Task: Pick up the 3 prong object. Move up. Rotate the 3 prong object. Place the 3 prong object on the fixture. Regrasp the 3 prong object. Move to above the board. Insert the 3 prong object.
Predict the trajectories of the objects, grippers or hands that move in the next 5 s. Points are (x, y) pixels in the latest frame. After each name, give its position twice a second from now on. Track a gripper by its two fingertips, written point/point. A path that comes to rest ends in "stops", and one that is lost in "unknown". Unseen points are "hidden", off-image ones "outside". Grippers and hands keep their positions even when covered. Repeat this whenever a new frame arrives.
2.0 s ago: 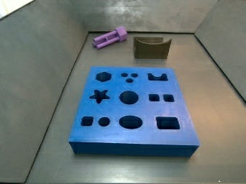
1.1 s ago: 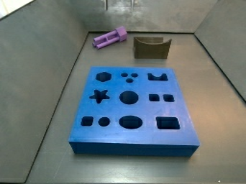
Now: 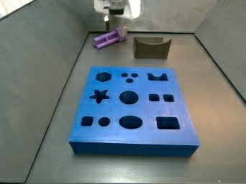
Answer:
purple three-prong object: (111, 38) (111, 38) (111, 38) (111, 38) (110, 37) (110, 36) (110, 31) (111, 25) (111, 19) stops
gripper: (123, 36)/(109, 32) (117, 42)/(104, 37) (116, 45)/(104, 40) (116, 46)/(104, 40) (112, 43)/(107, 40) (113, 43)/(107, 40) (113, 41)/(108, 38) (113, 32)/(107, 29) (114, 26)/(108, 23) (112, 25)/(108, 22) (111, 25)/(110, 22)

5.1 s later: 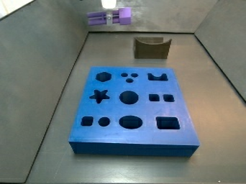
purple three-prong object: (111, 17) (111, 18) (112, 18) (112, 19) (111, 19) (109, 21) (109, 27) (109, 36) (109, 41) (109, 44) (108, 45)
gripper: (110, 25)/(110, 22) (109, 25)/(112, 22) (107, 25)/(113, 22) (106, 24)/(114, 23) (106, 24)/(115, 23) (105, 24)/(115, 24) (105, 32)/(115, 32) (106, 40)/(115, 40) (106, 45)/(115, 45) (106, 46)/(115, 47) (101, 41)/(121, 41)

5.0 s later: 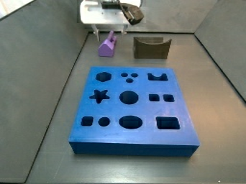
gripper: (101, 41)/(121, 41) (100, 32)/(121, 32) (99, 28)/(121, 26) (101, 32)/(119, 28) (103, 33)/(117, 27) (107, 34)/(113, 27) (111, 34)/(110, 26) (114, 34)/(107, 27) (118, 33)/(104, 27) (120, 32)/(101, 28) (121, 31)/(100, 29)

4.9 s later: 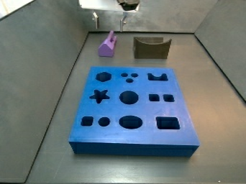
gripper: (121, 31)/(100, 29) (121, 32)/(99, 31) (120, 40)/(100, 39) (120, 46)/(100, 45) stops

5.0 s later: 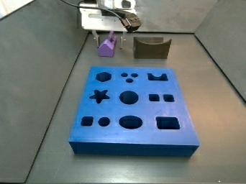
purple three-prong object: (108, 45) (109, 45) (109, 36) (109, 28) (108, 18) (107, 8) (109, 0) (124, 0) (138, 0) (149, 0) (155, 0)
gripper: (120, 48)/(101, 47) (115, 47)/(106, 47) (115, 39)/(106, 39) (116, 32)/(106, 31) (116, 22)/(106, 21) (115, 11)/(105, 11) outside outside outside outside/(140, 2) (163, 5)/(151, 7)

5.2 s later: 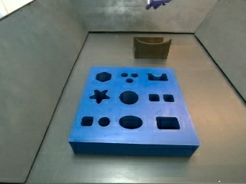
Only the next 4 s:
purple three-prong object: (158, 0) (157, 3) (156, 28) (156, 37) stops
gripper: (164, 5)/(152, 6) (162, 13)/(150, 14) (159, 36)/(149, 36) (159, 44)/(149, 44) (166, 42)/(143, 42) (170, 25)/(146, 24) (176, 9)/(149, 8) outside outside

